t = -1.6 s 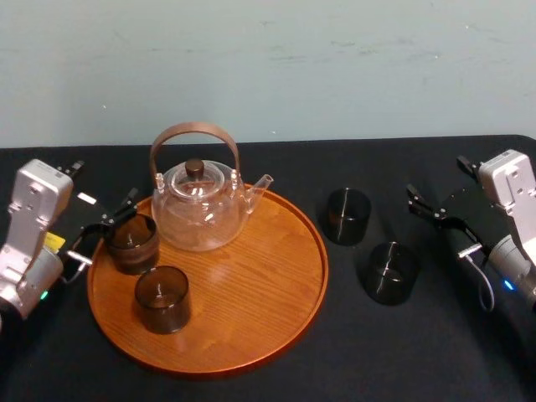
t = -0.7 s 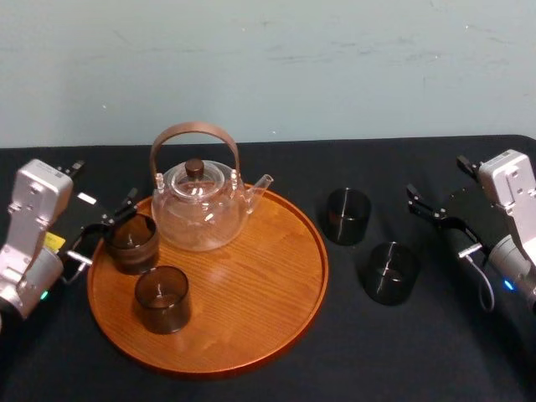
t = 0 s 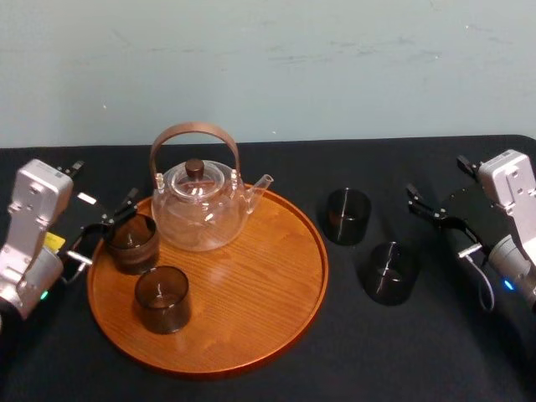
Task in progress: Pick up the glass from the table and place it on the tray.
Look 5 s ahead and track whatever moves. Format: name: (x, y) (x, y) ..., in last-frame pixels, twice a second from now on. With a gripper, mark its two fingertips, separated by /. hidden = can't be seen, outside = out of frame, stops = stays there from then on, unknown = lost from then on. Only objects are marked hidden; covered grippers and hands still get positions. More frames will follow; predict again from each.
robot's right gripper: (412, 184)/(460, 160) (408, 191)/(456, 164) (383, 243)/(428, 211) (378, 267)/(420, 236) (391, 273)/(434, 246) (390, 285)/(431, 260) (377, 284)/(417, 259) (366, 279)/(404, 255) (359, 276)/(396, 252) stops

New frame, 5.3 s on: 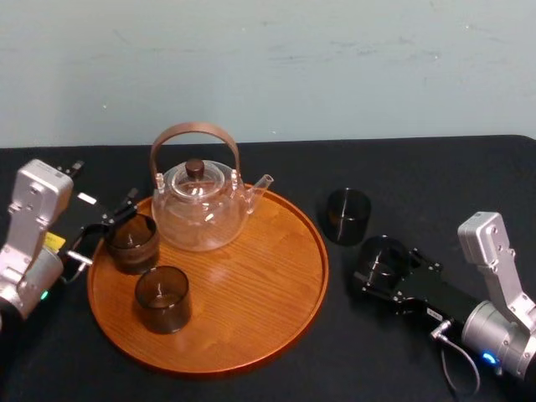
smoky glass cup: (382, 266) (344, 274) (304, 283) (272, 290) (247, 290) (241, 292) (238, 296) (235, 299) stops
robot's right gripper: (357, 273)/(391, 250) (319, 285)/(351, 255) (277, 298)/(307, 263) (247, 307)/(276, 270) (224, 306)/(252, 268) (214, 308)/(242, 270) (213, 313)/(240, 275) (214, 314)/(241, 277) (213, 315)/(243, 275) (215, 308)/(245, 267) (222, 291)/(254, 244)

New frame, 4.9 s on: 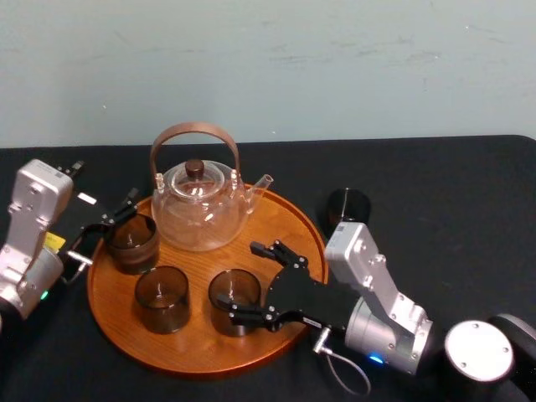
robot's right gripper: (219, 292)/(251, 247) (254, 281)/(288, 237) (330, 257)/(368, 223) (386, 242)/(428, 220) (375, 239)/(416, 218) (354, 227)/(392, 205) (343, 217)/(380, 196) (335, 212)/(371, 192) (332, 214)/(367, 195) stops

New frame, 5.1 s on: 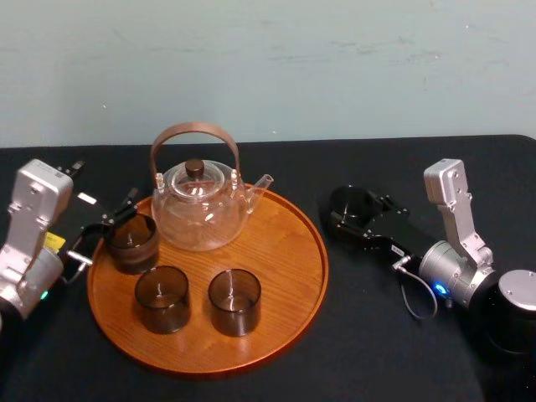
smoky glass cup: (350, 214) (339, 214) (328, 214) (317, 214) (289, 225) (277, 233) (276, 237) stops
robot's right gripper: (334, 213)/(366, 195) (334, 213)/(366, 196) (332, 207)/(363, 186) (300, 219)/(330, 193) (267, 230)/(295, 203) (260, 238)/(288, 211) (259, 242)/(287, 215) (259, 243)/(290, 213) (259, 243)/(290, 213) (259, 243)/(290, 214) (262, 235)/(293, 205)

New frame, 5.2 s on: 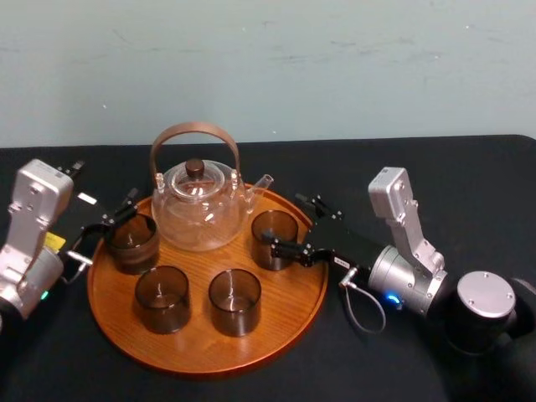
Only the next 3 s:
robot's right gripper: (263, 229)/(295, 198) (264, 219)/(296, 187) (285, 212)/(318, 179) (329, 201)/(365, 172) (373, 195)/(411, 171) (395, 199)/(434, 179) (398, 207)/(437, 189)

